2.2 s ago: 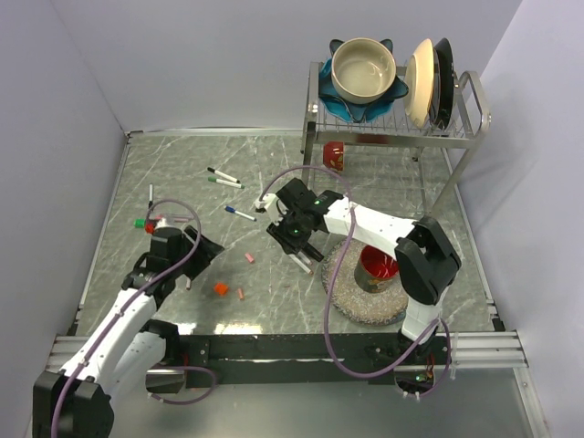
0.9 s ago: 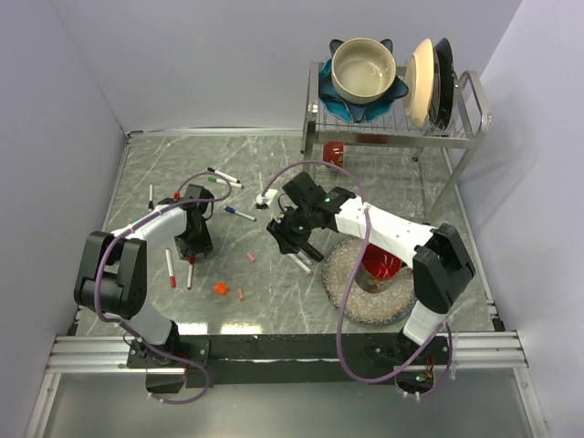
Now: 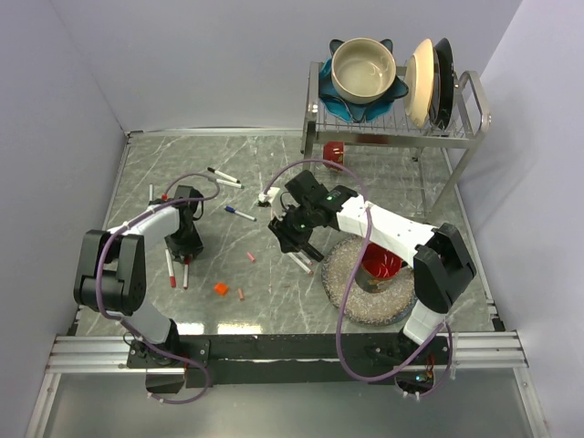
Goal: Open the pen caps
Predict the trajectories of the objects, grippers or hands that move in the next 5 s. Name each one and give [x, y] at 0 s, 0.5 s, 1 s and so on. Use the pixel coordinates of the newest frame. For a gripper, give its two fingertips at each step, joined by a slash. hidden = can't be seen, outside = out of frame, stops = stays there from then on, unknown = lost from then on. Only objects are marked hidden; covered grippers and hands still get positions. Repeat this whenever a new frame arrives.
white pen with red tip: [186, 272] [198, 268] [232, 258] [266, 249] [276, 250] [278, 252] [282, 251] [282, 247] [284, 245] [293, 249] [297, 255]
red pen cap: [187, 259] [194, 258] [226, 247] [257, 236] [266, 240] [268, 243] [269, 241] [234, 230] [204, 233] [216, 257] [219, 271]
robot's left gripper: [181, 261]/[193, 257] [196, 257]/[196, 257] [243, 230]/[243, 230] [265, 233]/[266, 233] [262, 235]/[268, 229] [268, 238]/[271, 236] [271, 233]/[272, 232] [246, 226]/[247, 225] [204, 227]/[205, 225] [218, 257]/[219, 256] [219, 268]/[220, 266]
robot's right gripper: [283, 250]/[288, 242] [283, 251]/[287, 242] [278, 266]/[279, 250] [272, 258]/[276, 251] [277, 255]/[277, 255] [278, 258]/[278, 258] [276, 264]/[280, 254] [261, 255]/[261, 254] [279, 250]/[279, 249] [295, 248]/[296, 246] [299, 252]/[302, 249]

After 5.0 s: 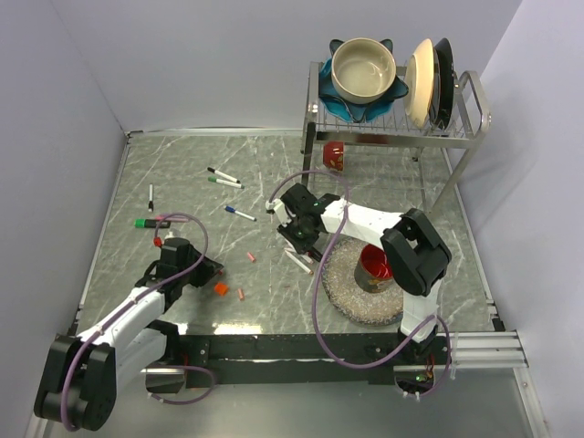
robot's left gripper: [219, 268]/[220, 266] [218, 270]/[220, 268] [211, 271]/[218, 263] [232, 250]/[234, 249] [256, 248]/[256, 248] [247, 257]/[247, 257] [233, 258]/[243, 251] [227, 217]/[239, 206] [226, 217]/[239, 207] [225, 214]/[236, 206] [228, 214]/[229, 213]
robot's right gripper: [299, 252]/[302, 249] [296, 254]/[301, 248] [293, 252]/[299, 244] [288, 248]/[294, 239] [290, 246]/[295, 238] stops

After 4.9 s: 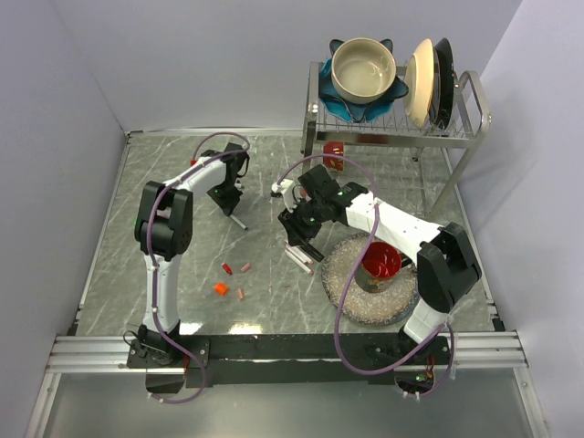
white pen with blue tip: [235, 219] [237, 233] [277, 252] [279, 237] [284, 242] [276, 247] [283, 253] [296, 255] stops
blue pen cap: hidden hidden [272, 238] [271, 226] [274, 233] hidden hidden [208, 234] [211, 243] [214, 252] [215, 261]
robot's left gripper: [228, 214]/[229, 213] [230, 225]/[232, 224] [273, 239]/[274, 239] [273, 228]/[274, 227] [271, 231]/[276, 227] [270, 226]/[271, 225] [196, 211]/[197, 211] [208, 235]/[209, 234] [212, 245]/[213, 244] [214, 248]/[215, 247] [216, 257]/[217, 257]
robot's right gripper: [290, 244]/[296, 235] [287, 249]/[291, 240] [281, 255]/[286, 243] [279, 250]/[280, 249] [279, 254]/[280, 254] [278, 256]/[278, 256] [278, 267]/[278, 266] [297, 253]/[297, 252] [302, 253]/[303, 252] stops

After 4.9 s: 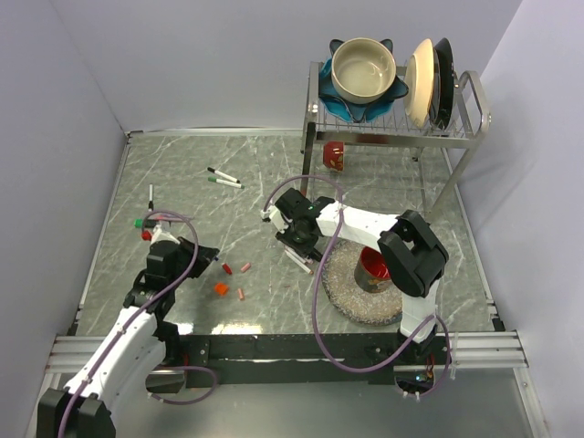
blue pen cap: [215, 258] [215, 266] hidden [220, 271] [218, 269] [217, 268] [217, 268] [217, 268] [217, 268] hidden hidden
white pen with red tip: hidden hidden hidden hidden [171, 268] [171, 268] [171, 268] [175, 261] [187, 252] [235, 254] [275, 255]
red pen cap: hidden hidden hidden hidden [172, 282] [172, 282] [172, 282] [180, 273] [195, 263] [239, 270] [275, 275]
robot's left gripper: [215, 252]/[216, 251] [216, 263]/[217, 262] [215, 278]/[222, 272] [213, 274]/[219, 268] [201, 269]/[213, 257] [173, 261]/[193, 241] [161, 274]/[175, 255] [167, 266]/[168, 265] [178, 242]/[178, 242] [239, 237]/[239, 237] [277, 254]/[277, 254]
robot's right gripper: [301, 255]/[304, 250] [298, 254]/[304, 246] [297, 253]/[303, 244] [296, 252]/[302, 242] [294, 250]/[300, 240] [292, 249]/[299, 239] [291, 249]/[297, 239] [291, 248]/[297, 238] [288, 254]/[292, 243] [291, 249]/[295, 236] [288, 247]/[294, 234]

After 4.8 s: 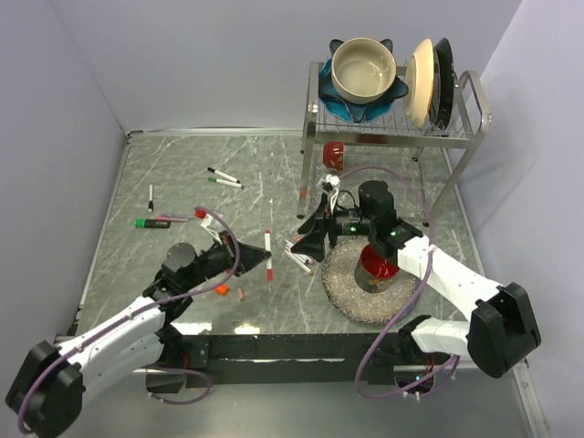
white pen with red tip: [268, 255] [288, 257] [296, 255] [303, 252] [306, 249] [304, 244] [296, 232] [300, 231] [305, 229] [306, 232] [303, 245]
red pen cap: [269, 275] [287, 276] [295, 274] [303, 271] [307, 268] [308, 266] hidden hidden hidden [247, 266] hidden
robot's left gripper: [269, 252]/[269, 252] [289, 254]/[289, 254] [301, 252]/[301, 252] [291, 251]/[305, 258] [306, 264]/[312, 268] [309, 263]/[309, 263] [304, 256]/[305, 256] [318, 284]/[318, 285] [283, 258]/[283, 258] [228, 267]/[229, 267] [216, 280]/[216, 279]
robot's right gripper: [291, 248]/[297, 231] [286, 238]/[292, 230] [284, 240]/[285, 240] [291, 233]/[291, 232] [292, 233]/[293, 232] [292, 236]/[295, 231] [291, 238]/[291, 238] [343, 191]/[344, 191] [329, 215]/[330, 213] [297, 243]/[298, 241] [304, 252]/[305, 251]

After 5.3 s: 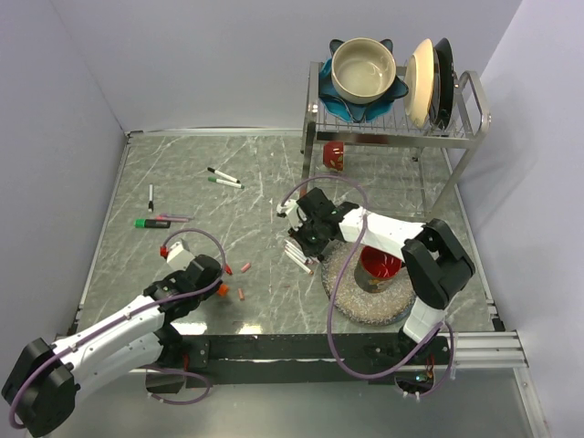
black highlighter with green cap: [152, 223] [152, 223] [152, 223] hidden [152, 223] [151, 224] [148, 227] [157, 239] [223, 232] [266, 240] [281, 246]
robot's left gripper: [215, 279]/[215, 278] [214, 280]/[216, 278] [211, 281]/[218, 275] [190, 264]/[208, 245] [153, 228]/[161, 212] [147, 234]/[156, 219] [150, 235]/[155, 227] [157, 254]/[160, 247] [221, 227]/[224, 223] [266, 246]/[268, 246] [281, 253]/[284, 253]
robot's right gripper: [306, 254]/[307, 252] [306, 256]/[309, 251] [304, 256]/[308, 251] [298, 253]/[303, 245] [295, 252]/[299, 243] [295, 251]/[299, 242] [295, 251]/[299, 242] [295, 251]/[299, 242] [293, 255]/[297, 243] [296, 244]/[304, 235] [289, 243]/[294, 234]

